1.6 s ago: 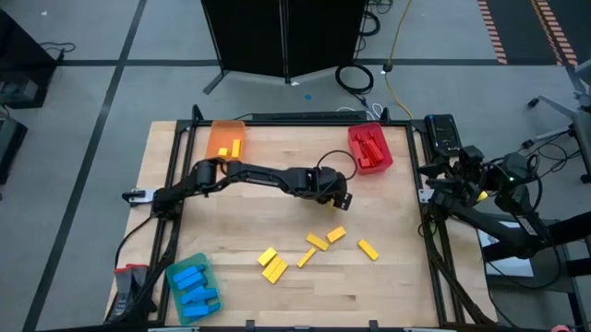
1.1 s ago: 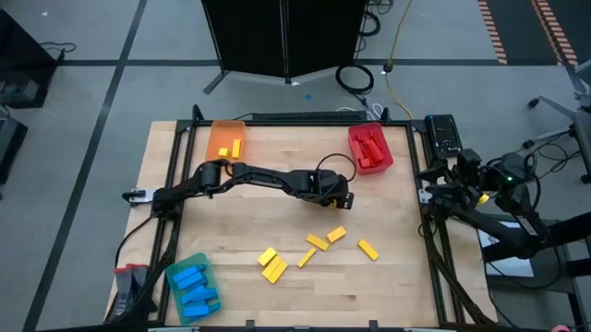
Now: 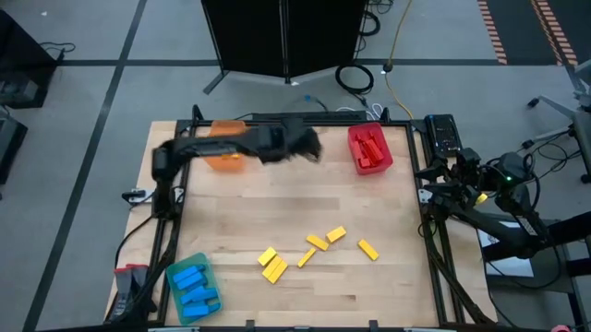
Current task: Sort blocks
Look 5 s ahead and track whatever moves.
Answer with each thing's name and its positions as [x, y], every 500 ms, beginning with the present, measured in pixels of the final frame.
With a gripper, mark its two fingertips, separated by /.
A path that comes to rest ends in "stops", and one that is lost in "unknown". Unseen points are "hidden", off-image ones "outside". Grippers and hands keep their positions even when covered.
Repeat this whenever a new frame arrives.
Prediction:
robot's left gripper: [297, 138]/[304, 140] [240, 131]/[247, 133] [225, 142]/[232, 141] [230, 145]/[238, 143] [230, 146]/[247, 145] [266, 141]/[281, 146] [319, 185]/[332, 193] [333, 196]/[346, 209] [328, 216]/[340, 230] [328, 218]/[340, 233] [334, 224]/[344, 239]

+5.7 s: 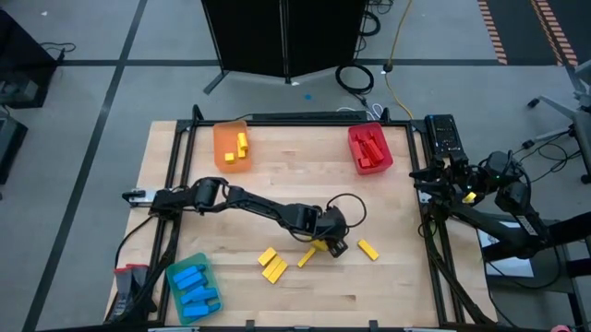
robot's left gripper: [331, 231]/[337, 239] [334, 195]/[339, 202] [243, 125]/[250, 129] [229, 137]/[236, 137] [228, 147]/[235, 146] [222, 147]/[236, 144] [229, 137]/[248, 141] [262, 170]/[277, 182] [255, 228]/[271, 241] [254, 248]/[269, 264] [258, 253]/[265, 260]

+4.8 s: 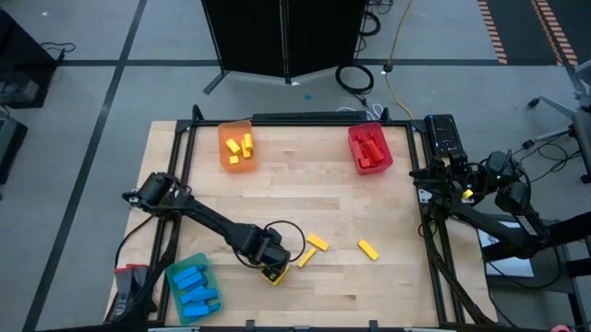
yellow block: hidden hidden hidden [245, 125] [242, 134] [240, 141] [239, 139] stops
robot's left gripper: [257, 253]/[269, 266] [261, 255]/[266, 261] [250, 199]/[257, 203] [227, 122]/[235, 122] [232, 129]/[239, 129] [238, 139]/[245, 140] [233, 139]/[246, 140] [232, 132]/[247, 135] [260, 190]/[273, 200] [269, 237]/[280, 249] [266, 259]/[277, 272]

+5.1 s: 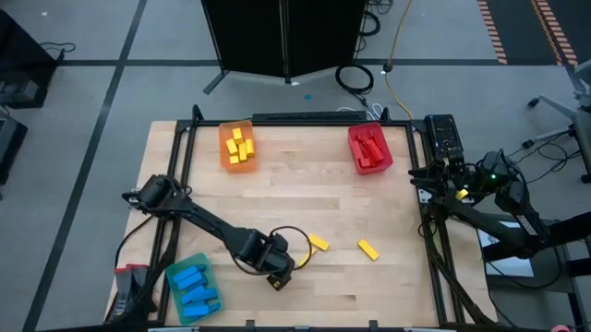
robot's left gripper: [266, 261]/[276, 274] [268, 260]/[279, 273] [269, 263]/[277, 273] [270, 261]/[272, 263] [248, 182]/[250, 183] [234, 138]/[236, 139] [240, 145]/[243, 145] [245, 153]/[249, 153] [247, 153]/[256, 155] [255, 145]/[263, 151] [287, 201]/[295, 208]

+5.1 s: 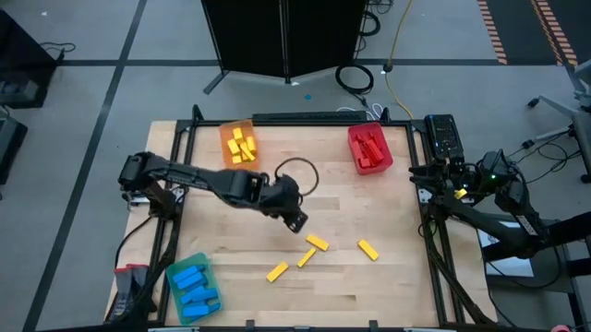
thin yellow block: [307, 257] [307, 257] hidden hidden hidden hidden [291, 208] hidden hidden hidden [239, 141]
robot's left gripper: [292, 208]/[300, 214] [299, 236]/[306, 243] [301, 250]/[308, 257] [303, 253]/[310, 261] [301, 254]/[304, 258] [302, 245]/[305, 247] [292, 213]/[295, 215] [271, 178]/[275, 180] [242, 129]/[246, 130] [233, 118]/[237, 117] [239, 136]/[242, 135]

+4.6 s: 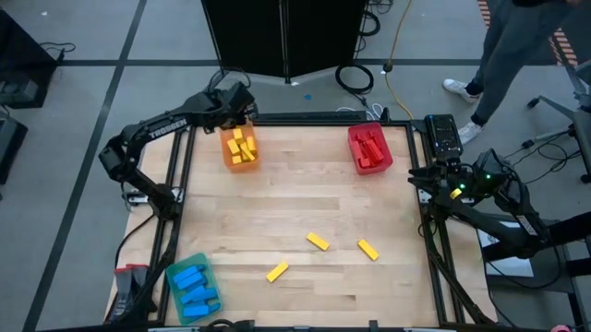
thin yellow block: [240, 121] [240, 143] [243, 152] [244, 156] stops
robot's left gripper: [236, 120]/[239, 119] [238, 141]/[241, 140] [237, 160]/[239, 159] [234, 158]/[241, 156] [250, 145]/[261, 145] [291, 156]/[298, 164] [315, 187]/[318, 199] [326, 213]/[325, 226] [326, 226]/[324, 239] [322, 236]/[318, 248] [322, 233]/[318, 245]

